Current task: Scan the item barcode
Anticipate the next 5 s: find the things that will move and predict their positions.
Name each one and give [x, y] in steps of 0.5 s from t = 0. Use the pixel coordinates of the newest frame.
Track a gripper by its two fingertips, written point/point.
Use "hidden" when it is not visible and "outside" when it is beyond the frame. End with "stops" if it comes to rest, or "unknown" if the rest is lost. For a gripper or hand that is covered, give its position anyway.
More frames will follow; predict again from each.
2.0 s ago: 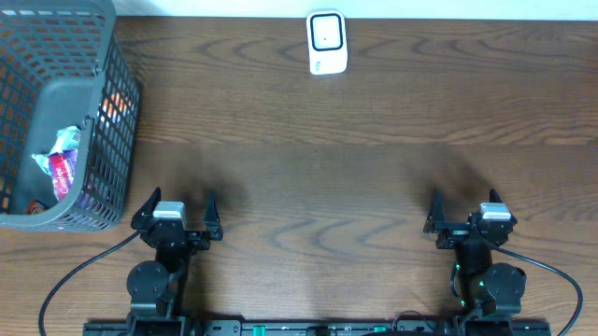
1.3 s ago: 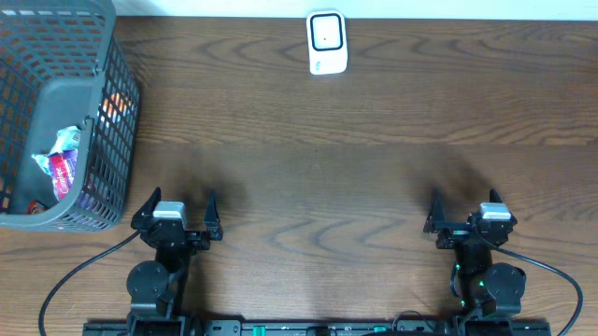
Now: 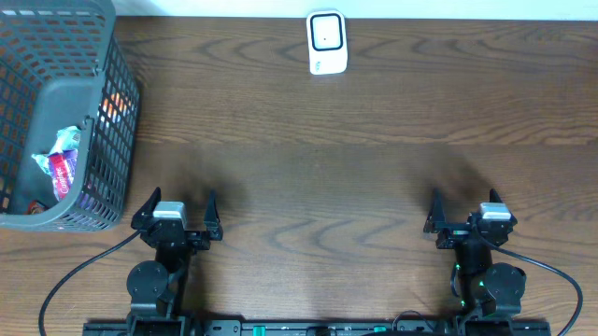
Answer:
left gripper: [158, 188]/[212, 191] [158, 188]/[212, 191] [158, 188]/[212, 191] [158, 188]/[212, 191] [158, 188]/[212, 191] [159, 187]/[213, 191] [164, 183]/[215, 194] [174, 173]/[219, 203] [82, 90]/[203, 96] [0, 19]/[39, 30] [9, 76]/[47, 91]

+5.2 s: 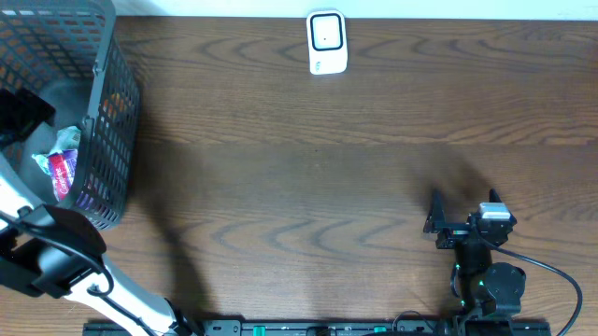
red and purple packet: [73, 176] [73, 178] [73, 180] [47, 136] [50, 60] [186, 59] [266, 109] [331, 152] [331, 159] [332, 148] [331, 136]
left gripper: [13, 99]/[50, 116] [33, 121]/[65, 135] [43, 146]/[67, 153] [29, 119]/[44, 127] [30, 48]/[46, 66] [155, 42]/[180, 69] [246, 94]/[268, 104] [320, 139]/[339, 135] [320, 144]/[338, 141] [321, 136]/[340, 132] [320, 126]/[342, 121]

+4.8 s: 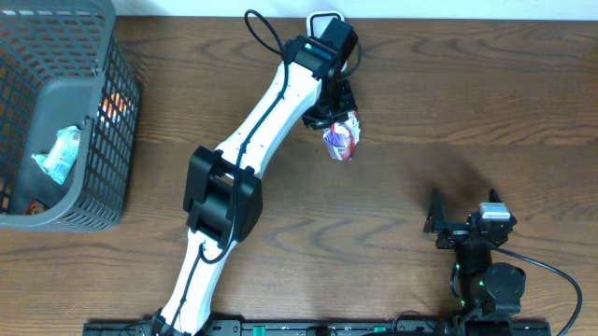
red and purple packet: [342, 134] [315, 138] [299, 137] [295, 134] [298, 135] [316, 139] [330, 142] stops
left gripper: [330, 127]/[349, 119] [305, 126]/[333, 123] [268, 105]/[299, 100] [252, 104]/[277, 97] [259, 123]/[282, 116] [282, 132]/[304, 124] [294, 133]/[317, 124] [267, 91]/[294, 79] [153, 44]/[185, 31] outside [13, 118]/[45, 118]

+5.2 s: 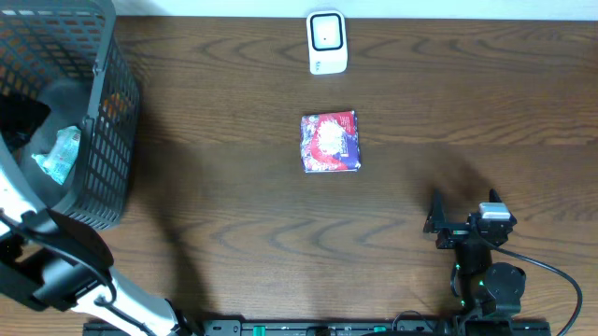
orange-red snack bar: hidden [47, 210] hidden [62, 208] [63, 208] [67, 208] [72, 205] [77, 201] [82, 198] stops
left gripper: [13, 118]/[45, 118] [50, 153]/[73, 149] [47, 177]/[67, 172] [47, 184]/[67, 178] [48, 187]/[68, 181] [50, 191]/[70, 186] [53, 192]/[72, 186] [56, 190]/[73, 182] [60, 187]/[75, 177] [61, 193]/[75, 184] [61, 194]/[74, 185]

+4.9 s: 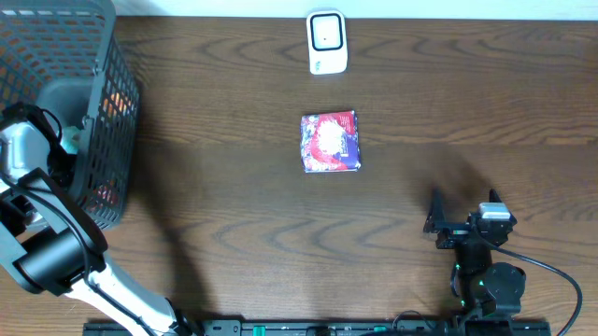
red and purple packet: [330, 142] [330, 142] [330, 142] [330, 142] [330, 142] [335, 142] [342, 142] [357, 144] stops
orange-red snack bar: [82, 196] [76, 187] [46, 128] [103, 83] [215, 89] [264, 106] [298, 127] [329, 143] [325, 155] [321, 167] [327, 172]
left gripper: [62, 196]/[75, 187] [59, 187]/[72, 179] [39, 137]/[49, 125] [96, 95]/[106, 81] [211, 103]/[223, 93] [259, 119]/[273, 113] [291, 138]/[306, 134] [321, 151]/[336, 149] [317, 163]/[332, 161] [312, 175]/[329, 172] [319, 181]/[336, 177]

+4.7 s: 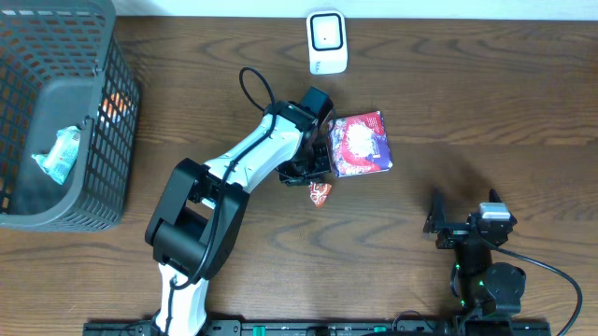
red and purple packet: [360, 144] [360, 144] [364, 141] [370, 139] stops
orange-red snack bar: [320, 172] [333, 172] [333, 160] [332, 151] stops
left gripper: [310, 180]/[327, 176] [325, 181]/[342, 177] [326, 171]/[343, 167] [327, 161]/[350, 157] [309, 133]/[329, 119] [285, 102]/[300, 79] [238, 80]/[253, 57] [126, 55]/[147, 52] [19, 58]/[47, 81] [24, 101]/[46, 103] [50, 131]/[68, 119]

